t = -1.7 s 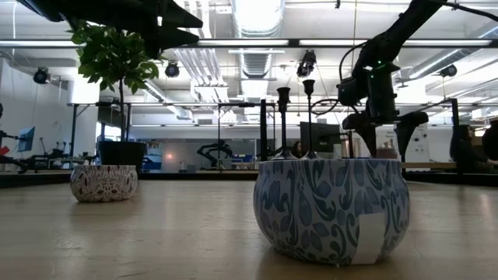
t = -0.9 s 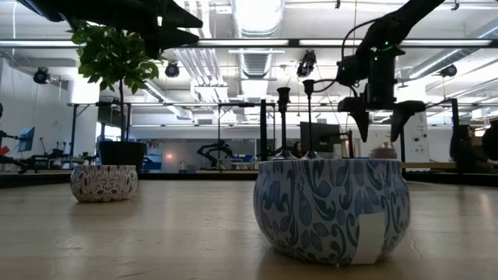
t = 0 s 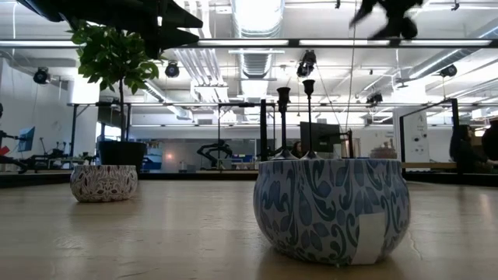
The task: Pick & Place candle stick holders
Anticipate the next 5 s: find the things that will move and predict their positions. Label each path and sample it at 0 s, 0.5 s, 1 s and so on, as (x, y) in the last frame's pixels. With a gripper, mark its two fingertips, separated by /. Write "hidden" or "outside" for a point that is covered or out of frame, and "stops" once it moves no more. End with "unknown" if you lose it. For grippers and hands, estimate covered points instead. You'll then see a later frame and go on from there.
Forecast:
robot's right gripper: (348, 30)/(364, 44) outside outside outside (359, 10)/(349, 43) (343, 34)/(320, 75) (378, 36)/(317, 100) (347, 91)/(290, 139) (366, 156)/(293, 179) (385, 252)/(303, 228) (360, 249)/(302, 228)

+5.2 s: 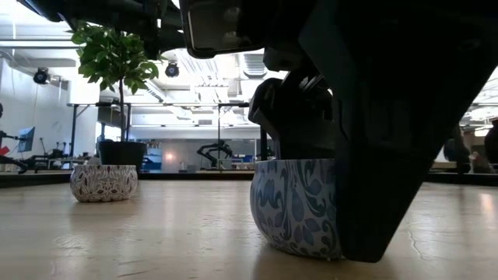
blue floral patterned candle tin: (322, 209) (323, 185) (325, 161) (350, 117) (376, 93) (387, 104) (382, 112) (378, 120) (375, 128) (376, 136) (376, 140)
robot's right gripper: (358, 249)/(302, 228) (357, 240)/(304, 223) (358, 219)/(317, 209) (362, 129)/(349, 141) (369, 94)/(381, 108) (377, 112)/(394, 120) (377, 120)/(394, 126) (366, 125)/(388, 130) (361, 133)/(383, 136) (363, 143)/(385, 145) (363, 147)/(385, 148)

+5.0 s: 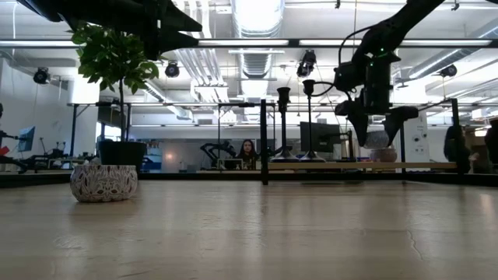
blue floral patterned candle tin: (376, 140) (378, 149) (377, 151) (374, 154) stops
robot's right gripper: (363, 147)/(385, 148) (365, 155)/(388, 156) (363, 157)/(386, 158) (360, 162)/(383, 163) (359, 161)/(385, 163) (356, 153)/(384, 156) (354, 123)/(381, 129) (354, 14)/(371, 37) outside/(356, 11) (361, 34)/(373, 54) (390, 87)/(396, 100)

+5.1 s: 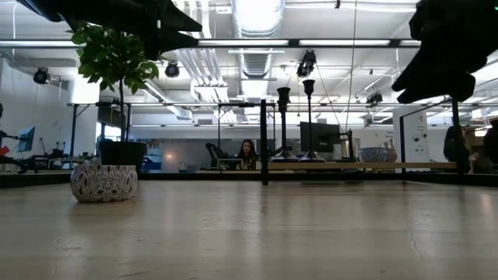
robot's left gripper: (198, 42)/(202, 28) (198, 42)/(202, 28) (198, 42)/(202, 29) (198, 43)/(202, 30) (198, 44)/(202, 30) (198, 44)/(202, 30) (199, 47)/(202, 26) (155, 81)/(149, 61) (117, 111)/(102, 92) (117, 113)/(103, 93) (81, 144)/(49, 119)
robot's right gripper: (394, 91)/(398, 103) (388, 101)/(388, 101) (390, 108)/(390, 108) (393, 100)/(393, 100) (397, 109)/(397, 109) stops

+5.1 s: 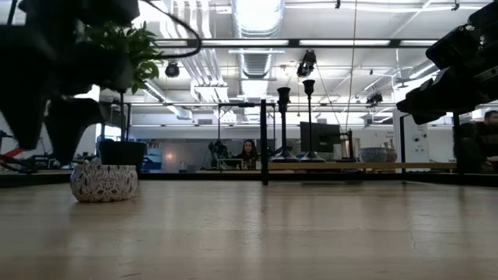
brown and white patterned candle tin: (103, 183) (103, 183) (107, 183) (133, 183) (167, 183) (219, 182) (265, 182) (294, 182) (322, 182) (339, 182) (339, 182)
robot's left gripper: (72, 153)/(38, 131) (66, 180)/(28, 171) (87, 192)/(75, 192) (109, 180)/(108, 180) (136, 193)/(136, 193) (191, 185)/(189, 185) (253, 174)/(253, 173) (303, 154)/(308, 151) (321, 124)/(328, 120) (312, 52)/(320, 42) (242, 28)/(245, 16)

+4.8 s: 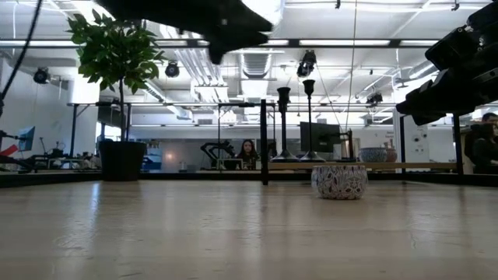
robot's left gripper: (273, 36)/(278, 24) (200, 41)/(200, 30) (158, 53)/(153, 44) (132, 74)/(124, 67) (126, 75)/(117, 69) stops
robot's right gripper: (397, 111)/(397, 111) (397, 111)/(397, 111) (397, 111)/(397, 111) (397, 111)/(397, 111) (397, 111)/(397, 111) (397, 111)/(397, 111) (396, 109)/(396, 109) (377, 57)/(377, 57) (358, 70)/(356, 74) (332, 103)/(329, 111) (340, 135)/(332, 144)

